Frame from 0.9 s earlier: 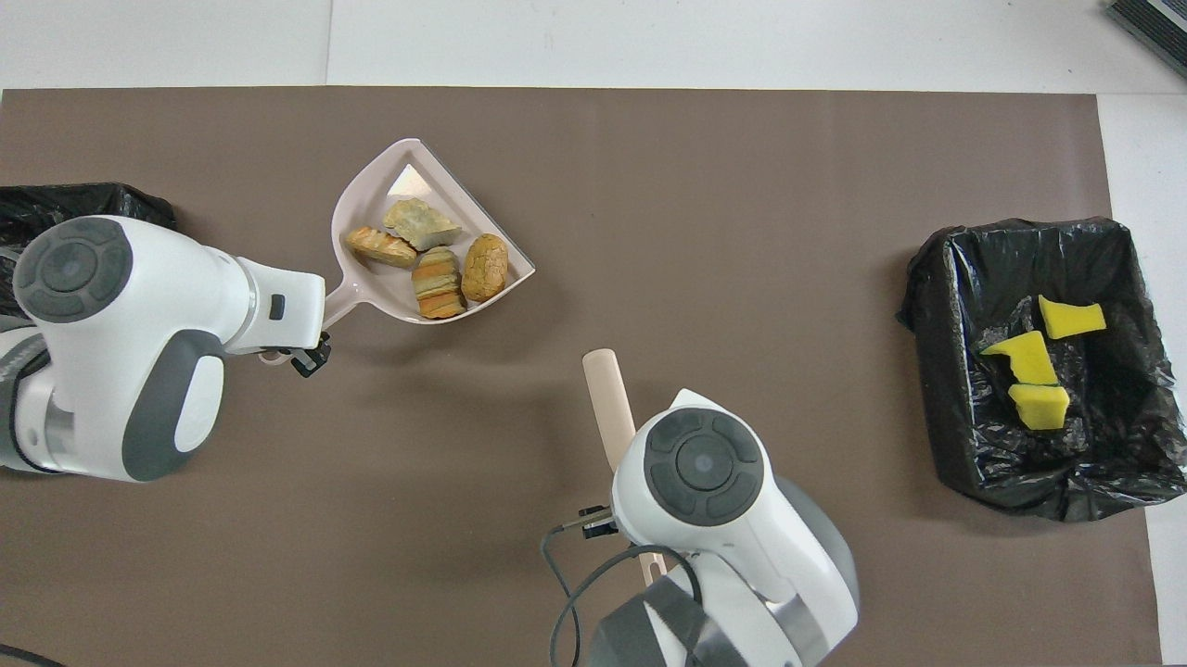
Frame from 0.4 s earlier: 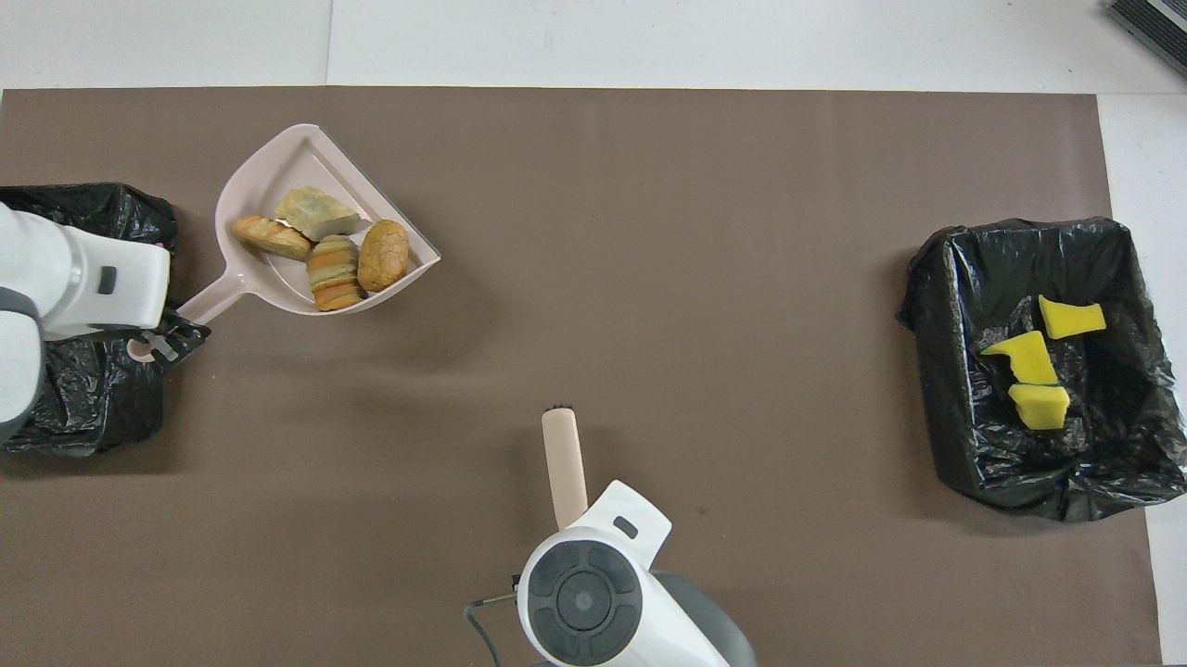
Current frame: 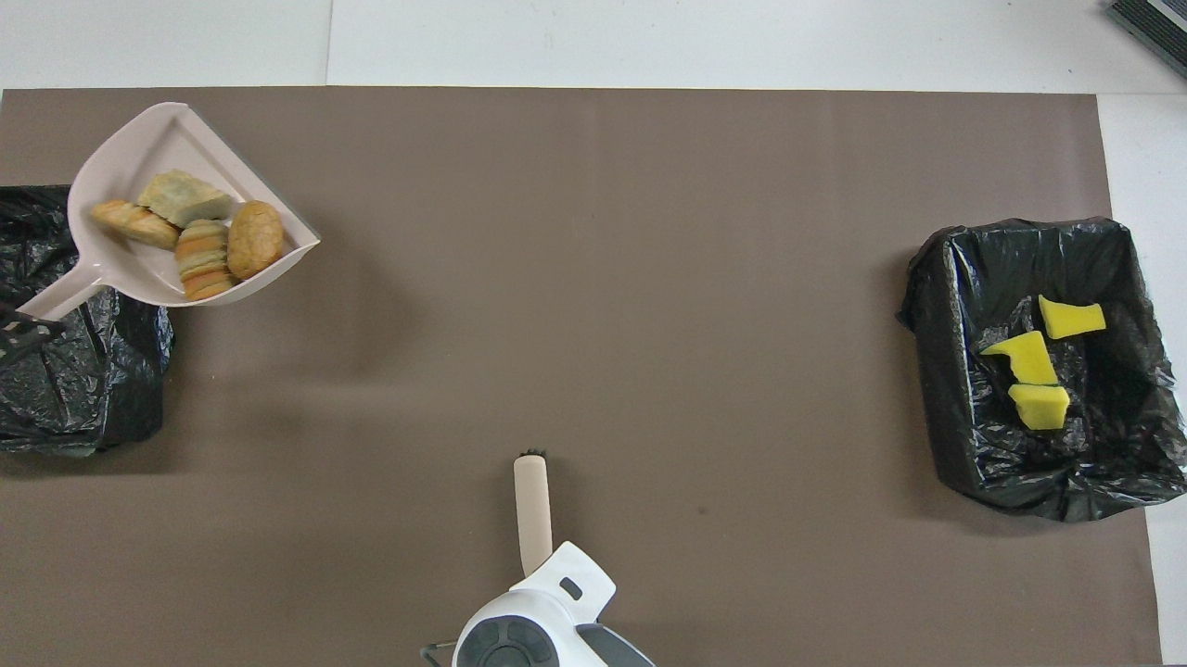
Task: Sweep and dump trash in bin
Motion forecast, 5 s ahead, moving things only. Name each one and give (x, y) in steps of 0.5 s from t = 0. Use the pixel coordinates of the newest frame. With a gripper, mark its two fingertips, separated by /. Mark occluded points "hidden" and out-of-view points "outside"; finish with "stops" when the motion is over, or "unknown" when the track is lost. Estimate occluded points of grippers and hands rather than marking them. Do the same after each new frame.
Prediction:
pale pink dustpan: (171, 217) (12, 270) (5, 273) hidden hidden (19, 246) (117, 229) (330, 223) (483, 240) (540, 261) (540, 280)
slim golden pastry: (132, 222) hidden hidden (98, 280) stops
pale bread wedge: (184, 196) (5, 257) (31, 263) (51, 311) (57, 348) (57, 348) (57, 348) hidden (57, 348) stops
striped bread roll: (204, 259) (1, 311) hidden (39, 276) (56, 275) hidden (59, 276) stops
oval orange-brown bun: (254, 239) (42, 311) (25, 324) (55, 355) (85, 376) (85, 376) (85, 376) hidden (85, 376) stops
robot's left gripper: outside outside outside outside outside outside outside (273, 351)/(245, 340) (511, 366)/(486, 361) (531, 374)/(508, 370) (525, 386)/(500, 382)
robot's right gripper: (545, 615)/(525, 616) (571, 612)/(504, 613) (667, 521)/(582, 536) (841, 395)/(759, 422) (997, 337)/(911, 368) (1098, 316)/(999, 330) (1183, 297)/(1075, 303) (1168, 301)/(1062, 305) (1144, 309)/(1041, 313) stops

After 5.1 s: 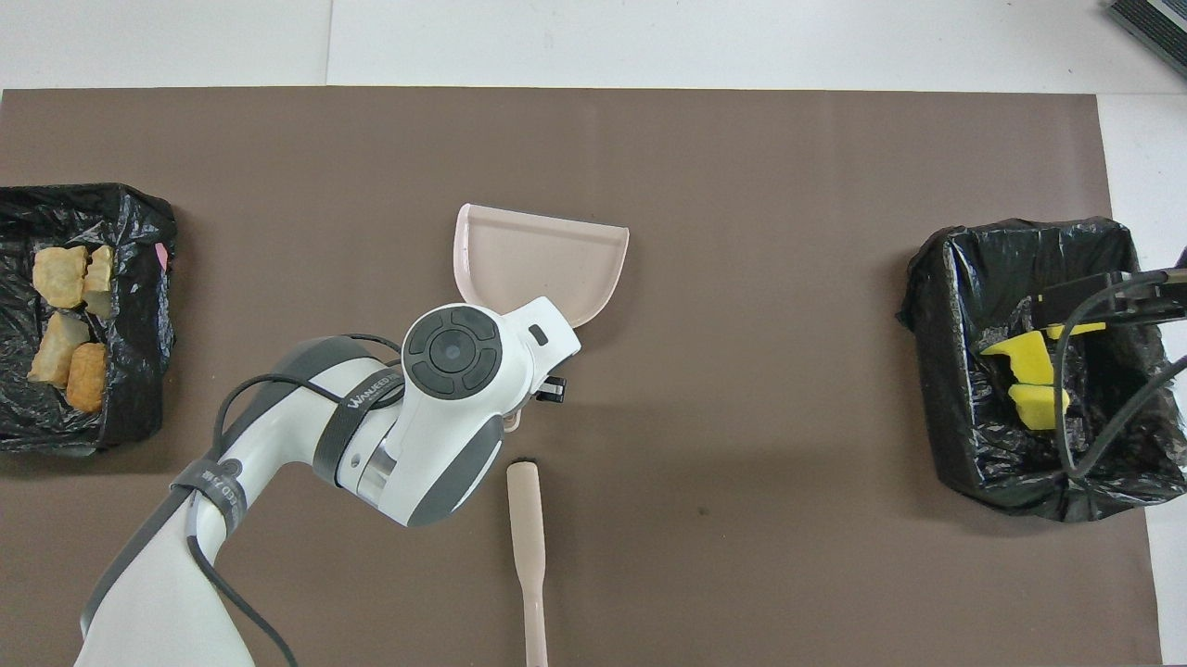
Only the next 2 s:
robot's left gripper: (529, 386)/(494, 381) (499, 350)/(427, 347) (312, 336)/(231, 325) (183, 315)/(95, 301) (113, 290)/(10, 277)

